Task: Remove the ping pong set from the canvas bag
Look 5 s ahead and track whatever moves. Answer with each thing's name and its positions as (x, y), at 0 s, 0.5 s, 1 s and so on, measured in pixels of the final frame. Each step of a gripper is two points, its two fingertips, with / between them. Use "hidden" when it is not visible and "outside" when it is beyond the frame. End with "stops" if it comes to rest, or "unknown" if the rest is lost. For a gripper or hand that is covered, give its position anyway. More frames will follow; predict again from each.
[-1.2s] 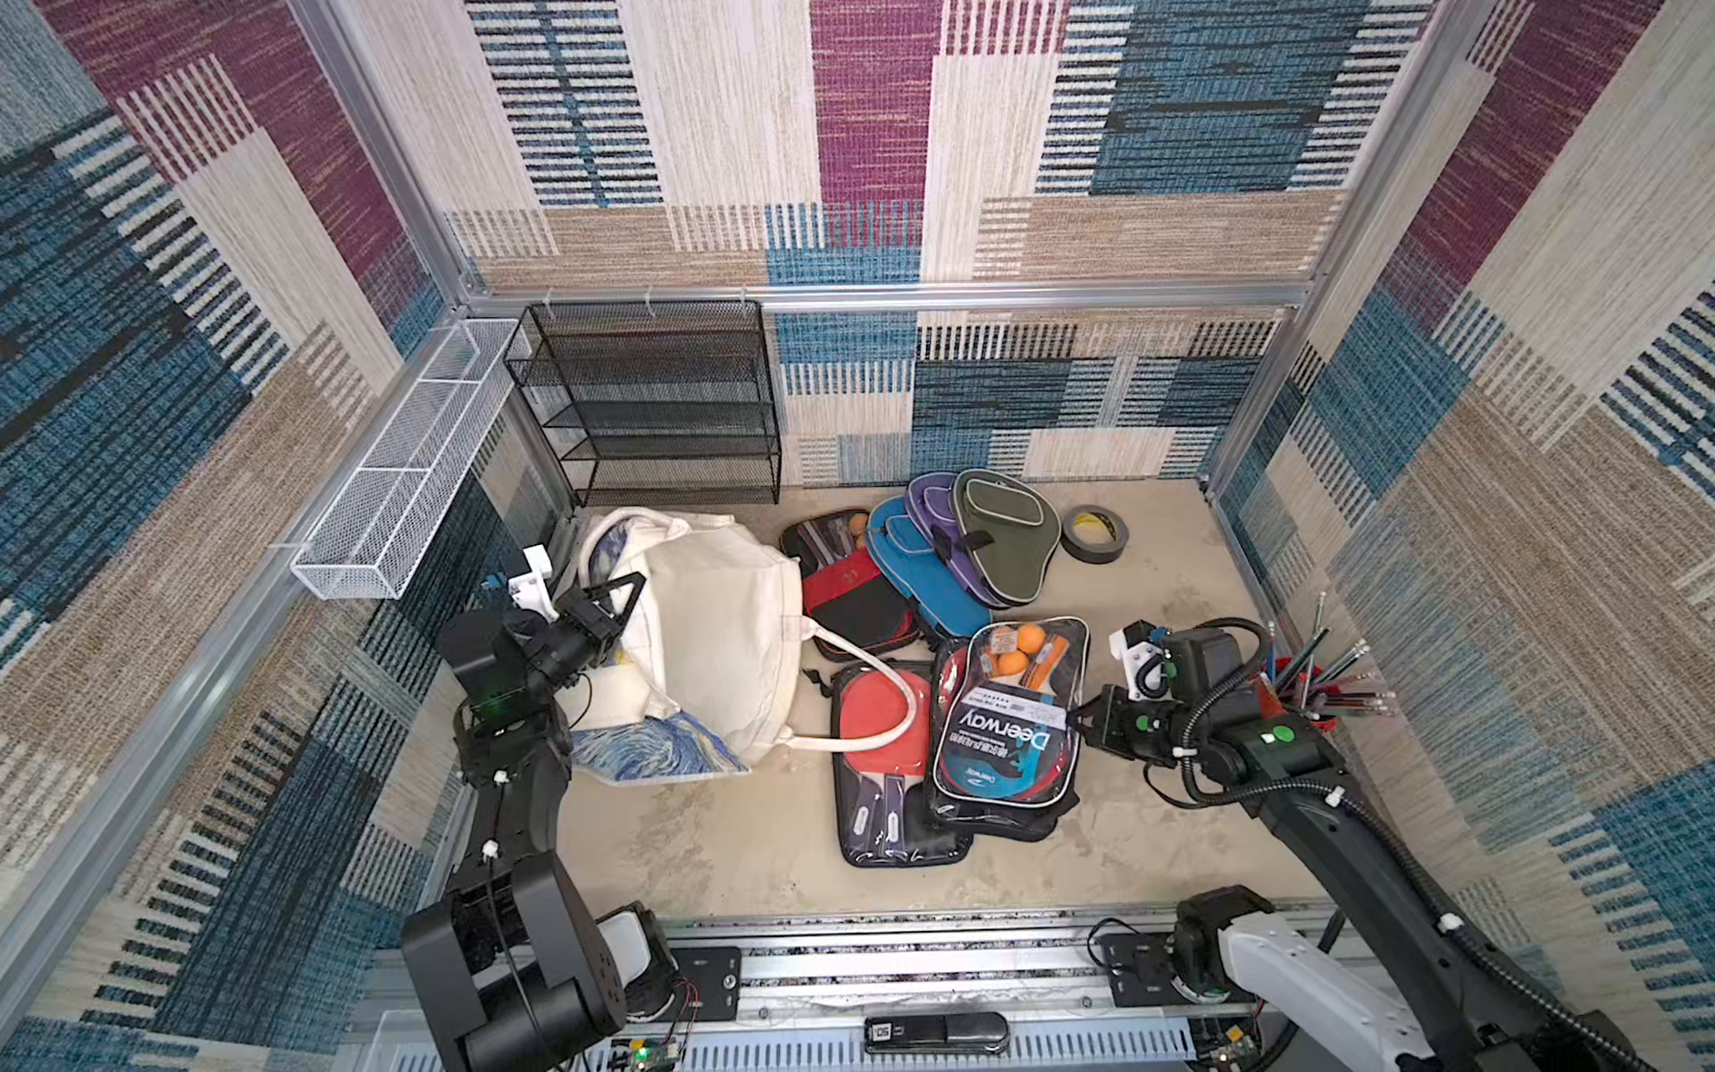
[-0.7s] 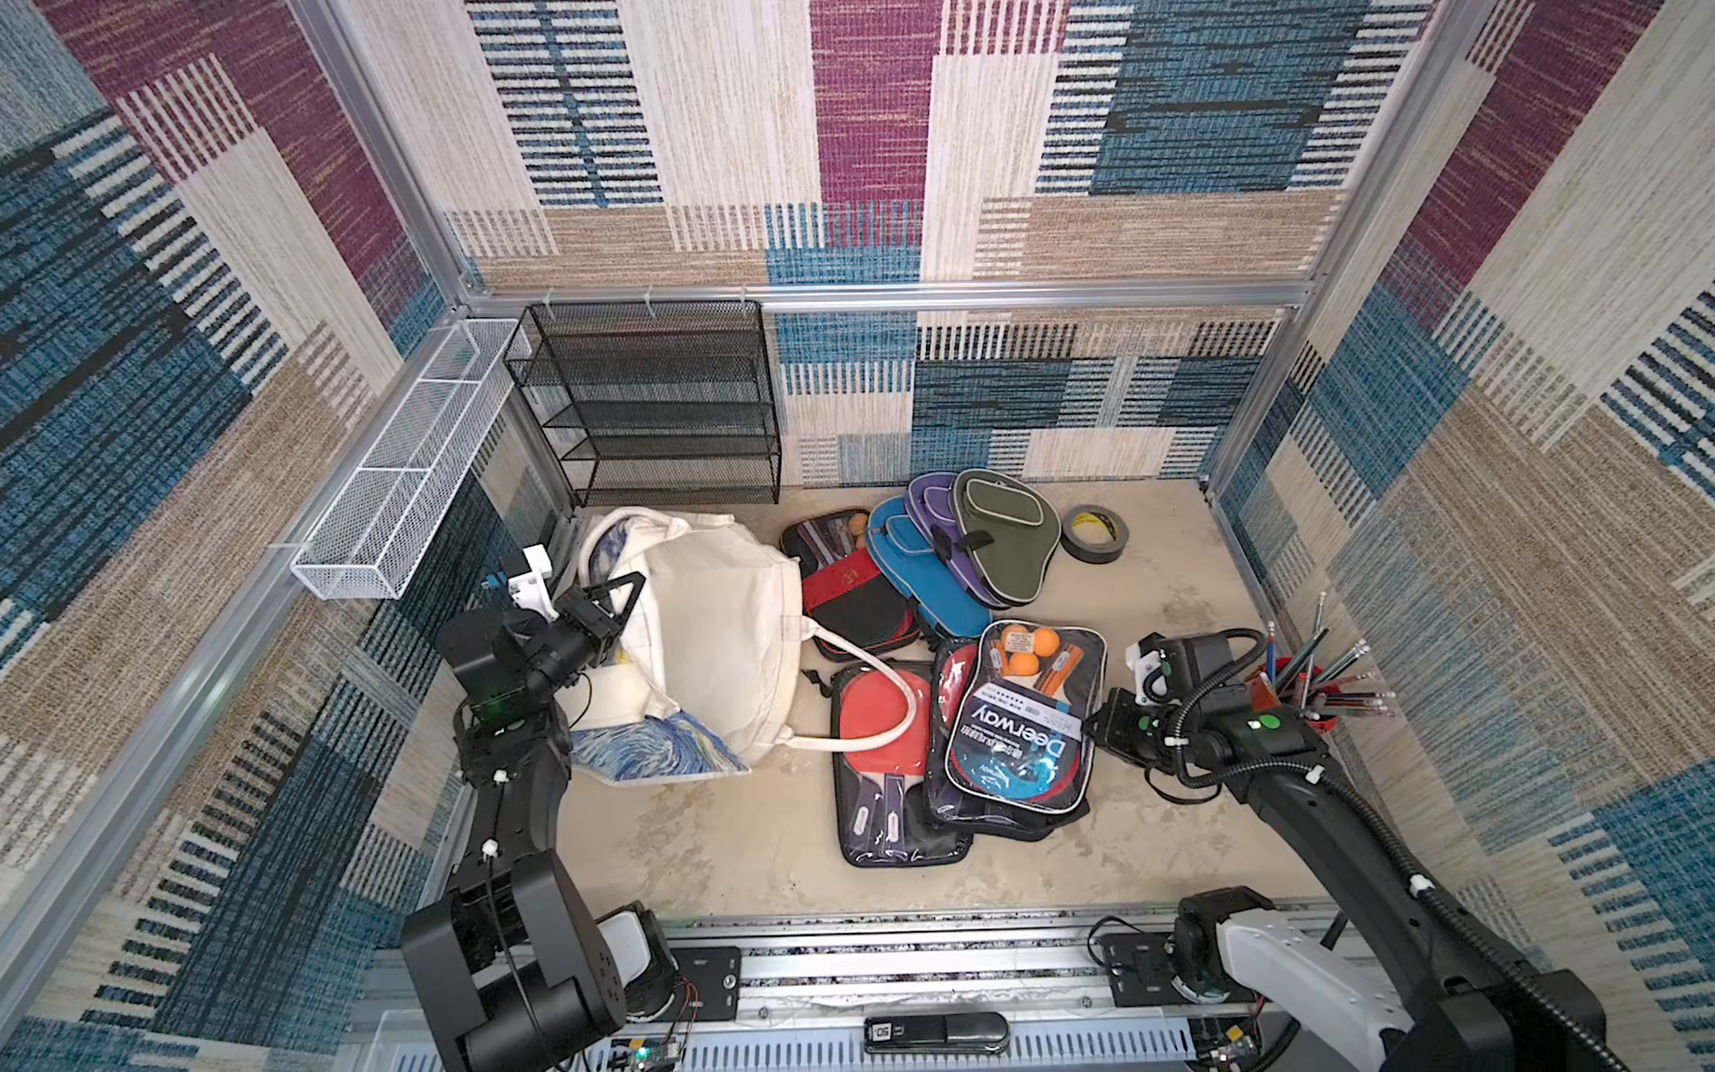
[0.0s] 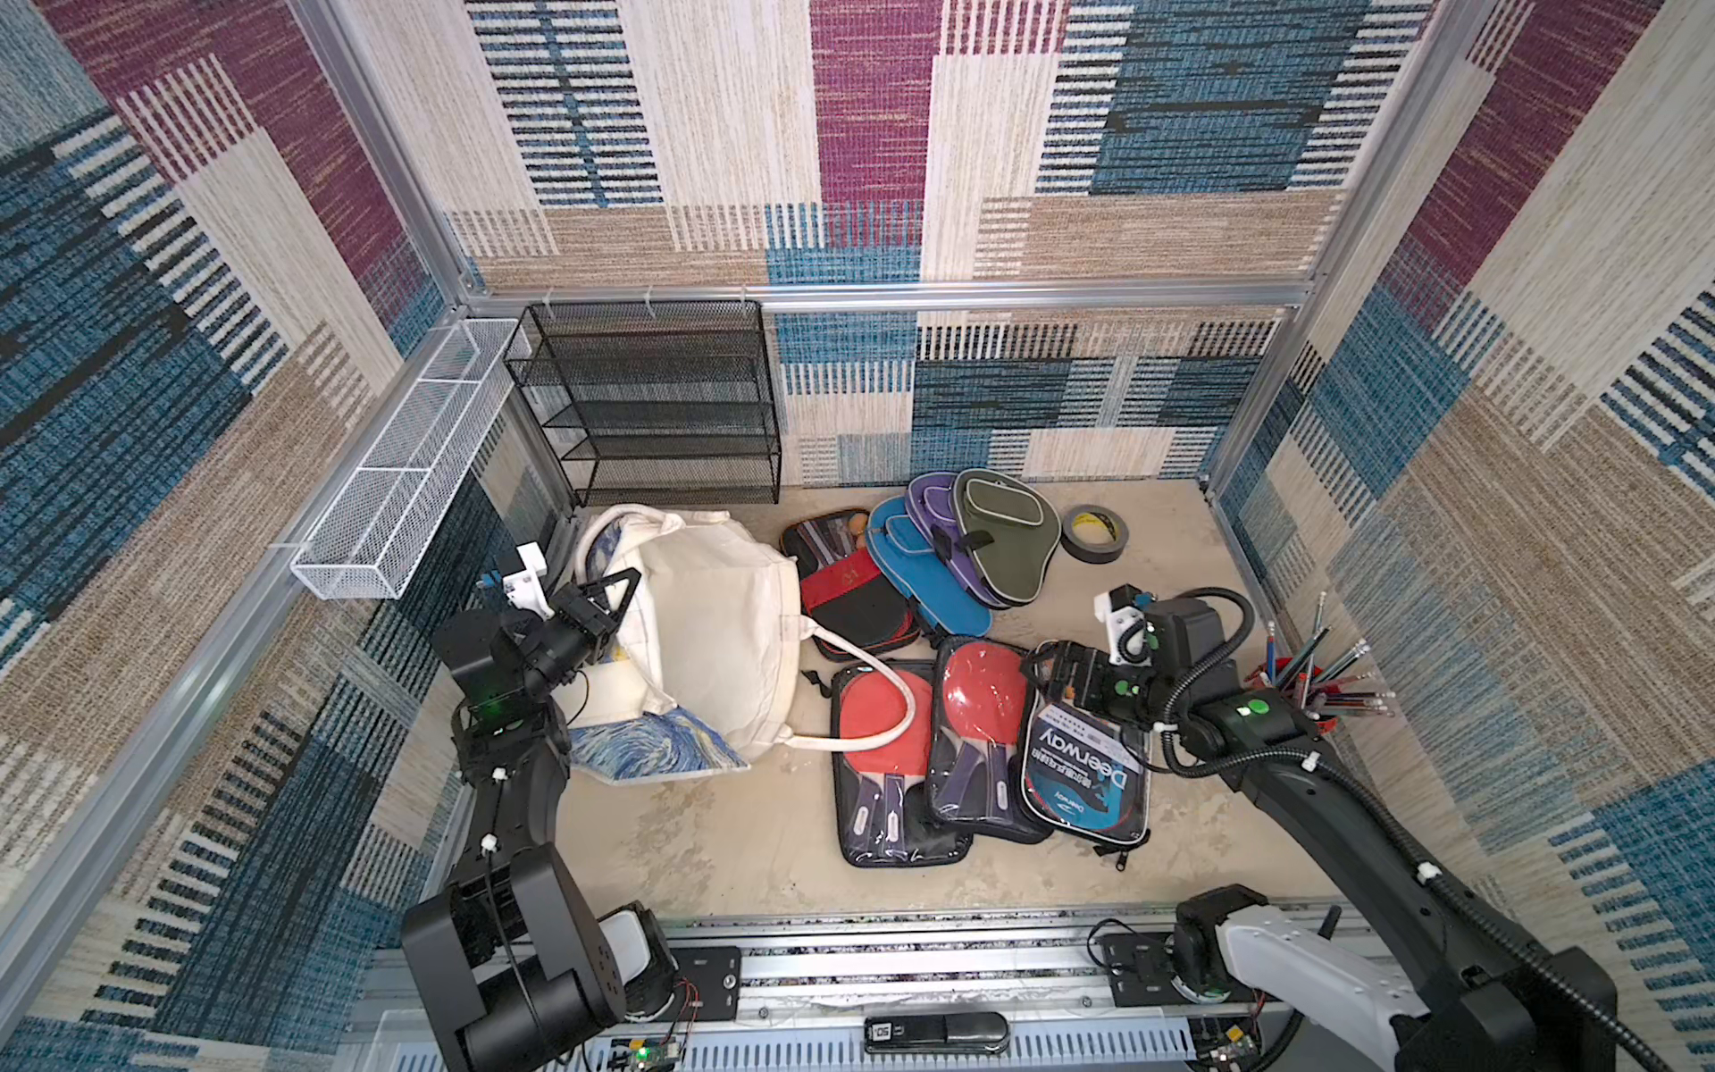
cream canvas bag with blue print: (683, 646) (683, 646) (683, 646) (683, 646) (683, 646) (699, 632) (710, 626) (711, 620) (710, 610) stops
robot's left gripper: (636, 574)/(636, 573) (635, 573)/(636, 572) (635, 572)/(635, 571) (635, 571)/(635, 570) (635, 571)/(635, 570) (634, 570)/(634, 569) (619, 593)/(620, 592) (623, 608)/(623, 607) (592, 603)/(622, 561) (513, 660)/(551, 599) (528, 702)/(570, 639)
robot's right gripper: (1019, 668)/(1071, 687) (867, 653)/(910, 652) (787, 671)/(820, 667) (783, 690)/(814, 687) (766, 681)/(786, 679) (778, 629)/(779, 629) (788, 604)/(789, 603) (783, 569)/(785, 568) (781, 561)/(782, 561) (783, 565)/(785, 565) (778, 548)/(823, 532)

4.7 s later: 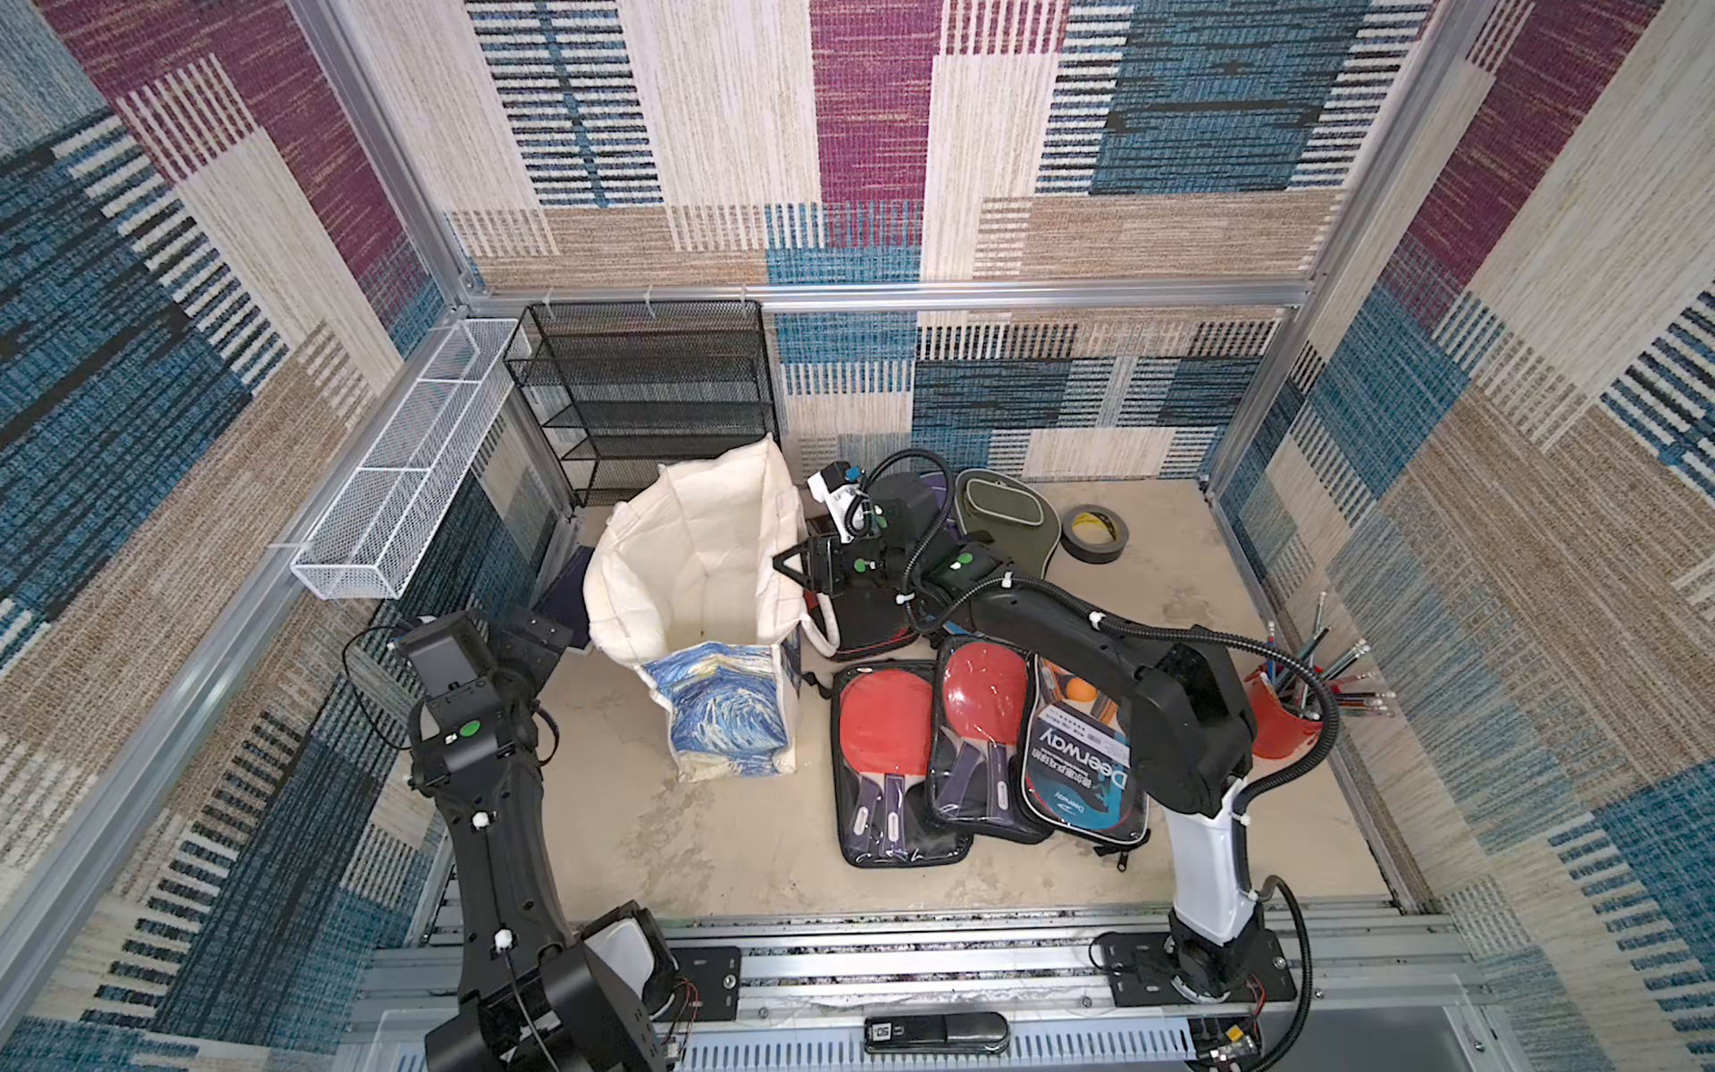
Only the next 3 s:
cream canvas bag with blue print: (702, 606) (702, 606) (705, 606) (715, 606) (732, 603) stops
robot's left gripper: (507, 682)/(547, 617) (546, 705)/(593, 646) (568, 708)/(626, 661) (590, 679)/(652, 647) (611, 656)/(675, 636) (637, 651)/(701, 642) (649, 639)/(713, 636)
robot's right gripper: (774, 562)/(795, 558) (818, 528)/(862, 509) (1005, 528)/(1059, 524) (1063, 575)/(1123, 586) (1106, 608)/(1175, 620) (1100, 625)/(1170, 627) (1096, 627)/(1164, 623)

